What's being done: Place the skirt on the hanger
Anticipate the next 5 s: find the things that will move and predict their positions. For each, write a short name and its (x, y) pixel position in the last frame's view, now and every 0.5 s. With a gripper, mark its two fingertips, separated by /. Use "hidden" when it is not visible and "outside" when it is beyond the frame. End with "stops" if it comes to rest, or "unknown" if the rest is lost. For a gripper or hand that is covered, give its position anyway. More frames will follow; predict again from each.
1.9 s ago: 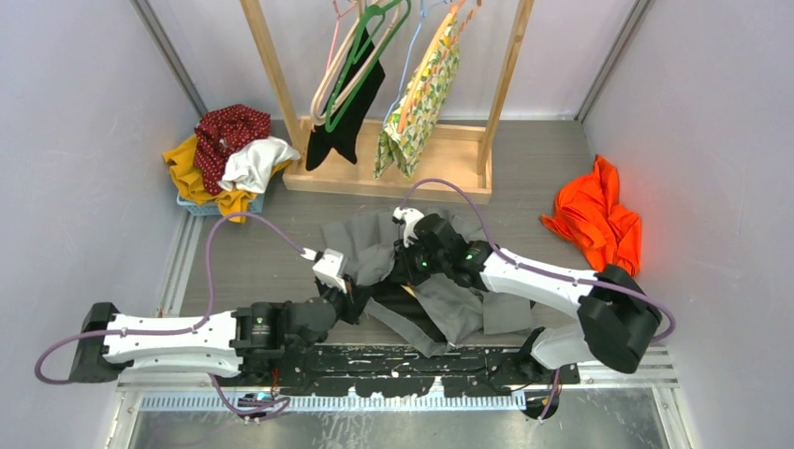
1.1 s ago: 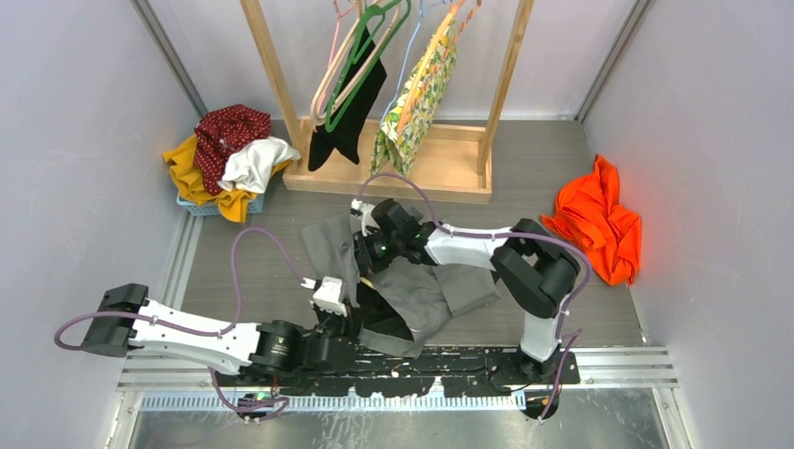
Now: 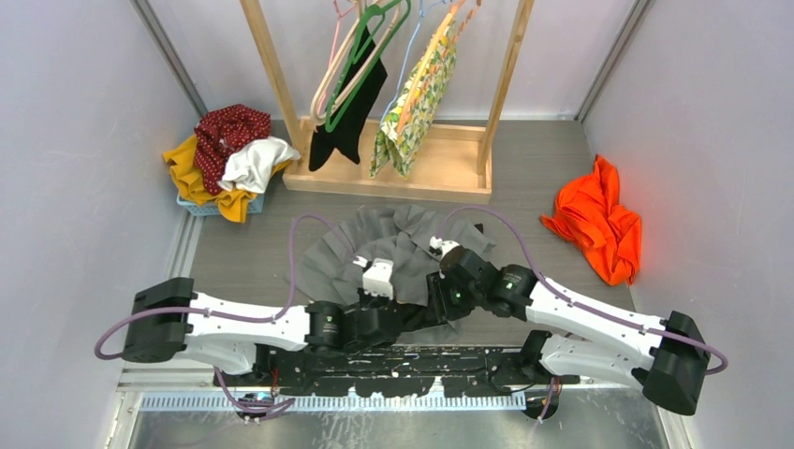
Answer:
gray pleated skirt: (387, 269) (391, 269) (392, 269) (397, 268) (402, 270) (405, 275) (401, 282) (391, 290) (389, 283) (390, 270) (403, 272)
yellow hanger with metal hook: hidden hidden hidden hidden hidden hidden hidden (399, 290) (399, 277) (399, 259) (400, 266)
robot's left gripper: (398, 304)/(399, 304) (412, 310)/(413, 310) (409, 309)/(410, 310) (408, 307)/(408, 308) (425, 295)/(426, 295) (423, 289)/(426, 290) (403, 275)/(431, 283) (374, 253)/(409, 266) (346, 256)/(372, 266) (372, 271)/(395, 281) (388, 278)/(404, 285)
robot's right gripper: (427, 317)/(437, 314) (441, 308)/(453, 306) (446, 308)/(458, 306) (444, 317)/(445, 317) (432, 320)/(433, 320) (429, 320)/(430, 320) (423, 313)/(424, 312) (412, 293)/(412, 293) (406, 274)/(406, 273) (407, 248)/(407, 248) (408, 209)/(409, 209)

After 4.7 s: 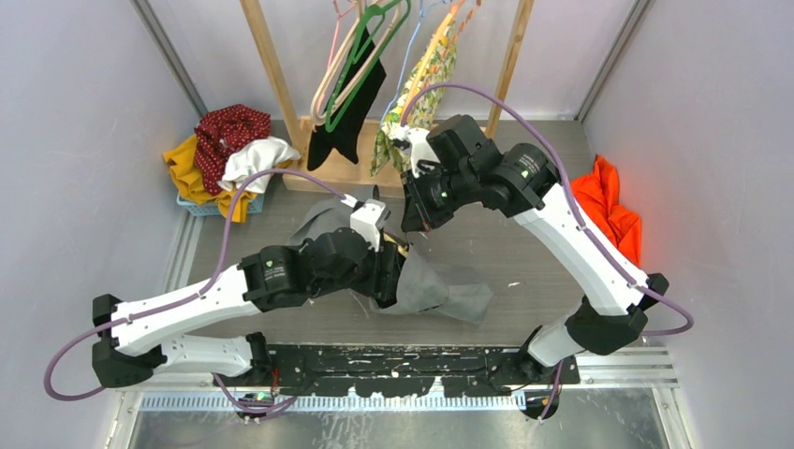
gray pleated skirt: (391, 264) (413, 279) (422, 294) (420, 295) (419, 295) (419, 295) (419, 296) (419, 299) (416, 308) (413, 312) (401, 312)
yellow hanger with metal hook: (399, 251) (400, 281) (384, 324) (383, 323) (384, 322) (384, 323) (383, 324) (381, 324) (373, 319) (371, 320) (378, 334)
robot's left gripper: (386, 272)/(406, 281) (386, 292)/(400, 298) (393, 307)/(406, 313) (348, 298)/(372, 302) (343, 299)/(369, 298) (348, 294)/(372, 292) (339, 300)/(361, 298) (334, 301)/(357, 299) (334, 276)/(359, 274) (356, 250)/(370, 249) (386, 238)/(398, 237)
robot's right gripper: (404, 227)/(405, 226) (414, 191)/(415, 191) (412, 173)/(413, 173) (405, 284)/(412, 280) (373, 307)/(380, 304) (375, 315)/(383, 312) (377, 321)/(387, 316) (382, 324)/(384, 323) (375, 329)/(376, 328) (373, 331)/(375, 330) (377, 337)/(378, 336)

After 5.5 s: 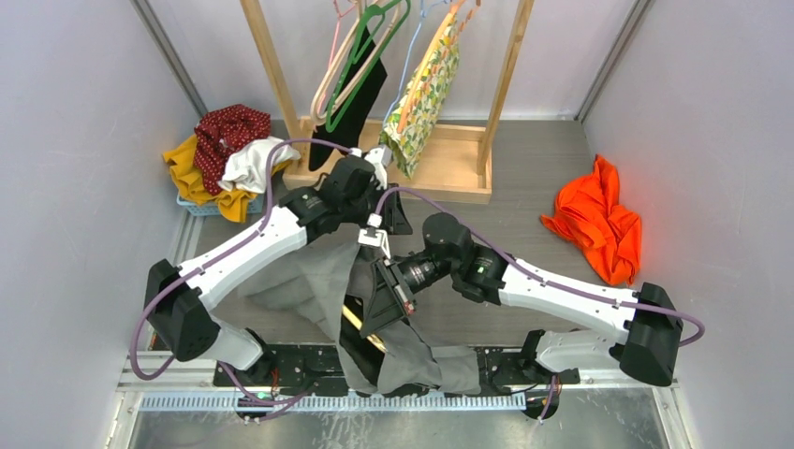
gray pleated skirt: (360, 311) (350, 300) (359, 299) (365, 302) (374, 310) (377, 312) (377, 313) (371, 311) (359, 301) (358, 269) (366, 252)
yellow hanger with metal hook: (363, 329) (361, 309) (367, 296) (368, 295) (370, 300) (369, 297) (365, 293) (358, 289) (348, 293) (347, 277) (354, 263)
robot's left gripper: (401, 230)/(410, 230) (385, 208)/(399, 207) (327, 188)/(349, 188) (295, 230)/(331, 226) (306, 247)/(339, 237) (319, 261)/(346, 249) (337, 249)/(351, 243) (346, 252)/(355, 249) (357, 248)/(360, 247) (362, 234)/(365, 233) (377, 205)/(381, 204)
robot's right gripper: (360, 334)/(360, 334) (357, 313)/(356, 313) (364, 300)/(364, 300) (366, 297)/(366, 298) (367, 304)/(367, 304) (364, 298)/(364, 298) (359, 294)/(359, 294) (350, 285)/(350, 285) (346, 280)/(347, 281) (391, 258)/(396, 257) (398, 270)/(408, 273)

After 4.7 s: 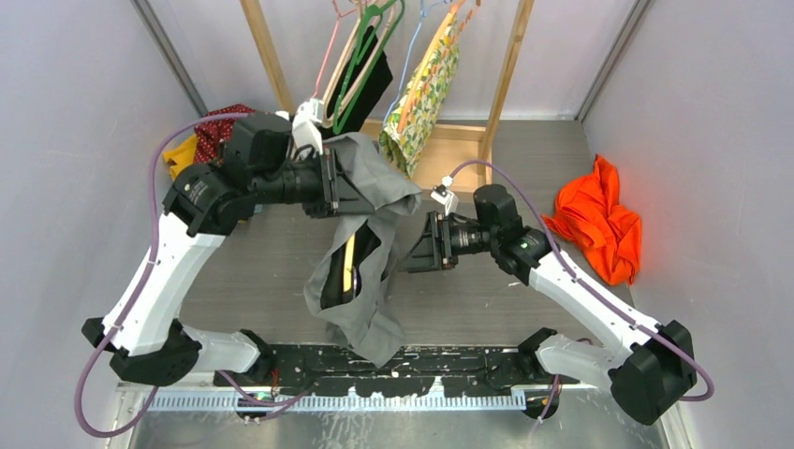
gray pleated skirt: (362, 248) (369, 255) (373, 256) (372, 256) (366, 272) (368, 291) (370, 308) (370, 312) (363, 330) (357, 346) (334, 364)
yellow hanger with metal hook: (350, 263) (357, 263) (363, 261) (359, 255) (353, 269) (352, 298) (351, 326) (351, 330) (348, 341) (342, 348) (330, 346)
robot's left gripper: (370, 210)/(373, 209) (380, 212)/(383, 211) (383, 213)/(386, 212) (373, 205)/(376, 203) (372, 224)/(375, 223) (391, 279)/(395, 280) (388, 295)/(390, 297) (389, 298)/(392, 299) (387, 313)/(390, 314) (384, 318)/(386, 319) (374, 325)/(377, 327)
robot's right gripper: (398, 267)/(407, 269) (394, 268)/(405, 272) (384, 307)/(390, 308) (412, 326)/(414, 326) (419, 262)/(442, 252) (428, 229)/(450, 212) (420, 258)/(428, 229) (408, 286)/(409, 253) (400, 280)/(402, 246) (391, 301)/(388, 266) (386, 298)/(385, 281)

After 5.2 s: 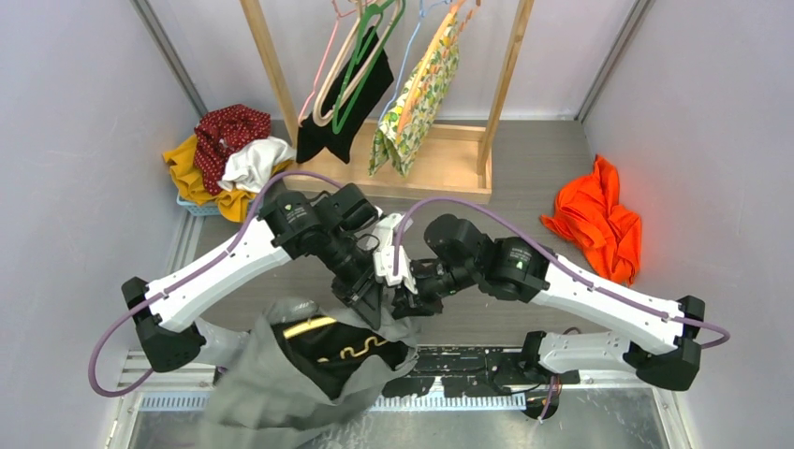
gray pleated skirt: (310, 373) (319, 358) (327, 350) (351, 345) (382, 329) (460, 271) (514, 199) (471, 150) (498, 121) (494, 106) (481, 100)
yellow hanger with metal hook: (324, 336) (346, 317) (356, 305) (367, 293) (395, 270) (466, 218) (511, 142) (478, 64) (516, 30) (509, 27) (489, 27)
floral garment: (416, 105) (416, 105) (416, 105) (416, 105) (416, 105) (416, 105) (416, 105) (394, 104) (413, 108) (416, 105) (418, 103)
robot's left gripper: (375, 323)/(378, 324) (406, 310)/(409, 312) (414, 307)/(417, 308) (418, 272)/(423, 275) (402, 180)/(409, 182) (345, 164)/(357, 165) (318, 201)/(356, 203) (312, 228)/(351, 228) (312, 234)/(349, 234) stops
robot's right gripper: (392, 315)/(391, 310) (409, 323)/(408, 304) (411, 323)/(411, 318) (418, 296)/(420, 289) (444, 290)/(447, 283) (502, 246)/(508, 240) (551, 184)/(561, 180) (478, 107)/(488, 105) (525, 82)/(536, 82) (512, 61)/(521, 62) (489, 72)/(497, 72)

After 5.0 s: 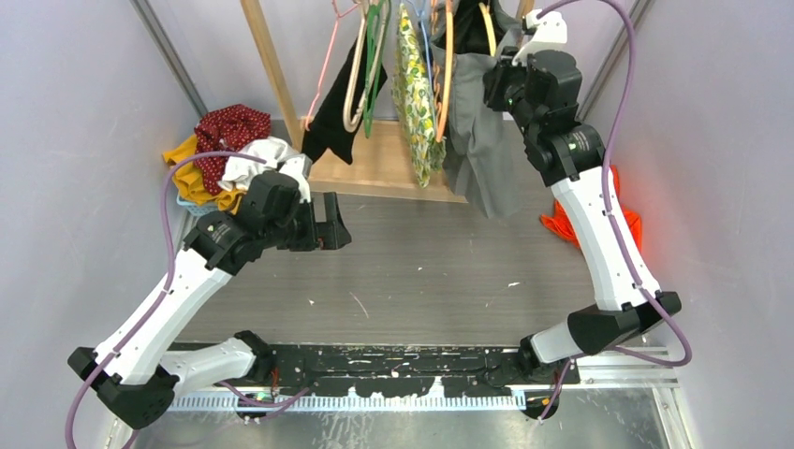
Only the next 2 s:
robot's left gripper: (312, 238)/(349, 236) (311, 227)/(349, 226) (284, 220)/(322, 216) (255, 227)/(291, 222) (253, 229)/(287, 224)
robot's right gripper: (488, 76)/(496, 76) (487, 126)/(530, 130) (504, 188)/(540, 200) (528, 218)/(559, 237) (527, 225)/(558, 243)

